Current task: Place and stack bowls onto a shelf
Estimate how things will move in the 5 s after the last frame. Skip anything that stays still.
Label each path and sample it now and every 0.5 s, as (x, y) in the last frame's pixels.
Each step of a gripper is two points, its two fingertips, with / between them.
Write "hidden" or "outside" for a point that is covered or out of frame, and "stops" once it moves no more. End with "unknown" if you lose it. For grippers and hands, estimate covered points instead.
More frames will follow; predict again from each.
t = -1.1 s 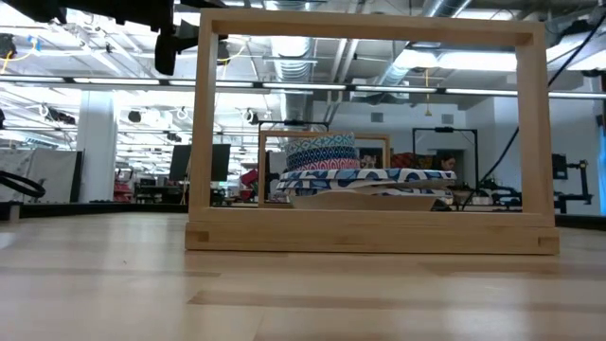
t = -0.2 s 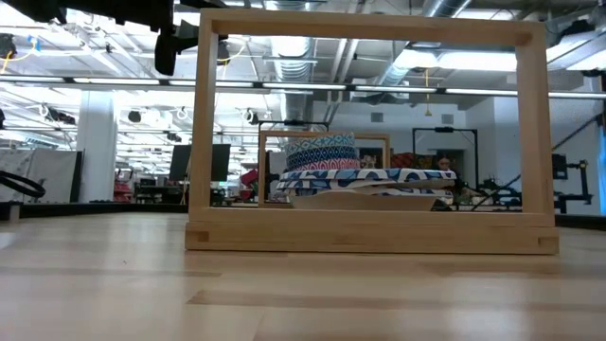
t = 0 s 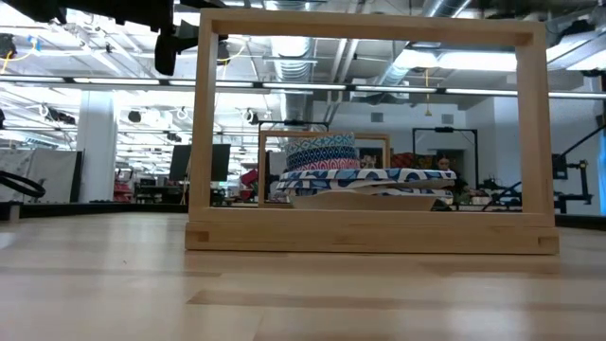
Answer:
blue patterned shallow bowl: hidden (367, 84) (383, 152) (368, 150) (368, 170) stops
robot's left gripper: (229, 33)/(233, 11) (229, 33)/(232, 12) (229, 34)/(232, 14) (229, 35)/(232, 14) (229, 35)/(232, 14) (230, 31)/(232, 10) outside outside outside (145, 2)/(145, 2) (147, 57)/(147, 57)
robot's right gripper: outside (409, 105)/(409, 105) (427, 152)/(430, 155) (404, 150)/(409, 155) (397, 139)/(412, 160) (454, 128)/(465, 150) (407, 15)/(402, 51) outside outside outside outside

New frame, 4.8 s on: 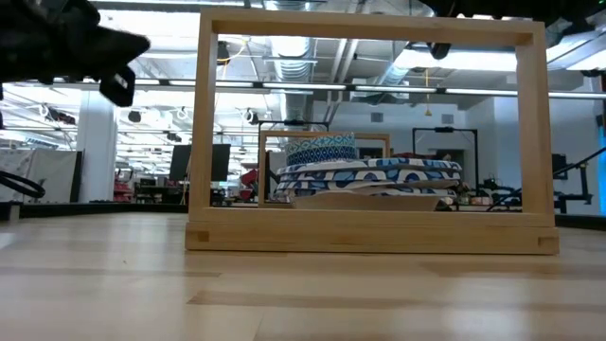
robot's left gripper: (147, 40)/(147, 40) (146, 77)/(146, 77) (151, 87)/(151, 87) stops
robot's right gripper: outside outside outside (499, 30)/(499, 30) (504, 73)/(503, 74) (507, 70)/(499, 77) stops

